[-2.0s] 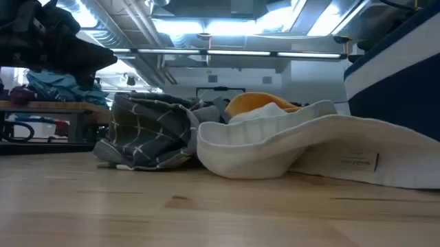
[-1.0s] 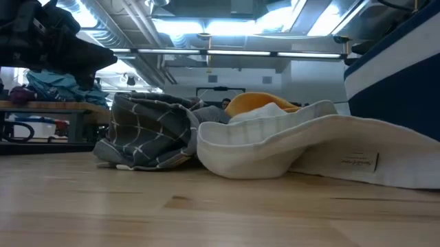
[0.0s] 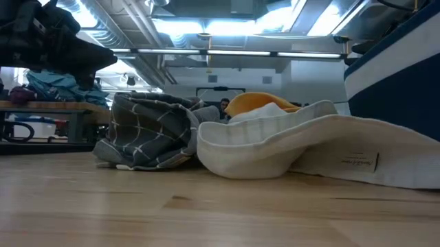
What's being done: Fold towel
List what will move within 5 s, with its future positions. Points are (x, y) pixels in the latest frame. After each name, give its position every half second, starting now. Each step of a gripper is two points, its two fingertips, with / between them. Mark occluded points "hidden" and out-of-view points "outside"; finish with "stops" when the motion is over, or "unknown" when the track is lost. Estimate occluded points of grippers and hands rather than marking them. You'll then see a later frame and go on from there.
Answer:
gray checkered towel: (157, 131) (157, 131) (157, 131) (157, 131) (157, 131) (157, 131) (156, 132) (156, 134) (153, 138) (152, 139) (158, 117)
robot's left gripper: (116, 63)/(113, 59) (116, 63)/(113, 59) (118, 57)/(116, 51) (132, 38)/(130, 32) (167, 63)/(168, 56) (191, 66)/(193, 59) (172, 101)/(176, 92) (162, 112)/(167, 100) (150, 163)/(157, 156) (156, 128)/(157, 128) (162, 49)/(162, 49)

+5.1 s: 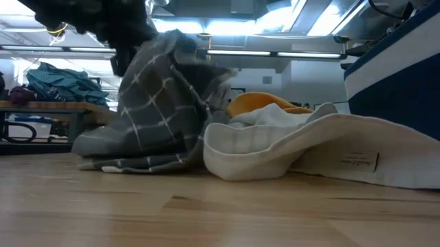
gray checkered towel: (159, 111) (165, 89) (158, 73) (158, 72) (161, 74) (166, 76) (167, 77) (168, 75) (179, 81) (191, 89) (200, 96)
robot's left gripper: (163, 36)/(163, 36) outside outside outside outside outside outside outside outside outside (176, 1)/outside
robot's right gripper: (344, 56)/(340, 68) (340, 31)/(335, 41) (296, 2)/(291, 9) (256, 1)/(251, 5) outside (230, 0)/outside (223, 4)/outside outside outside outside outside

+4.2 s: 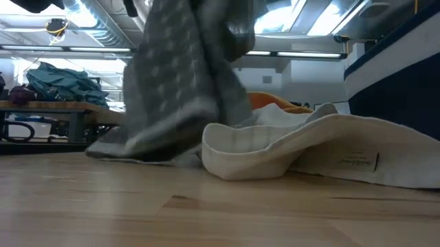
gray checkered towel: (186, 86) (195, 92) (204, 98) (213, 104) (213, 104) (213, 104) (213, 99) (214, 85) (209, 71) (190, 69) (198, 71)
robot's left gripper: outside outside (180, 33)/(184, 25) (160, 87)/(160, 89) (153, 104)/(150, 106) (165, 127)/(164, 132) (161, 129)/(161, 130) (160, 75)/(160, 75) (146, 29)/(146, 29) (144, 6)/(144, 6) (143, 18)/(143, 18)

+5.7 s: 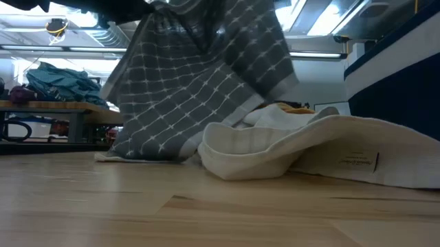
gray checkered towel: (196, 79) (198, 80) (212, 79) (219, 81) (220, 81) (221, 84) (221, 85) (222, 86) (223, 92) (206, 79) (182, 75)
robot's left gripper: (149, 13)/(155, 8) (146, 19)/(153, 16) (144, 41)/(151, 39) (132, 69)/(138, 70) (128, 97)/(133, 97) (135, 122)/(139, 123) (144, 133)/(148, 137) (158, 140)/(161, 145) (163, 121)/(163, 121) (142, 40)/(142, 40) (114, 16)/(114, 16)

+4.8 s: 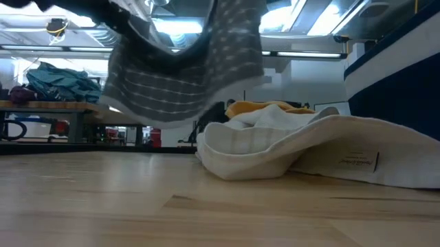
gray checkered towel: (191, 73) (169, 80) (147, 86) (160, 88) (167, 85) (164, 70) (168, 79) (183, 89) (182, 91) (178, 91) (176, 90)
robot's left gripper: (128, 18)/(128, 18) (101, 14)/(101, 14) (117, 12)/(117, 12) (151, 34)/(151, 34) (153, 8)/(158, 7) outside (132, 12)/(140, 9) (108, 61)/(109, 57) (122, 38)/(124, 20) (119, 57)/(115, 34) (135, 50)/(120, 28)

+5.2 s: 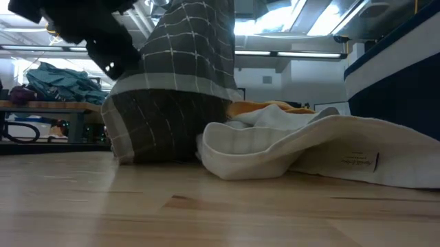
gray checkered towel: (176, 89) (177, 90) (177, 91) (158, 89) (159, 95) (167, 95) stops
robot's left gripper: (135, 63)/(119, 42) (150, 111)/(148, 105) (144, 93)/(145, 92) (137, 71)/(137, 71) (132, 72)/(132, 72) (132, 55)/(132, 55) (129, 81)/(131, 80) (125, 115)/(125, 121) (133, 133)/(131, 142) (139, 135)/(138, 146) (137, 136)/(137, 146)

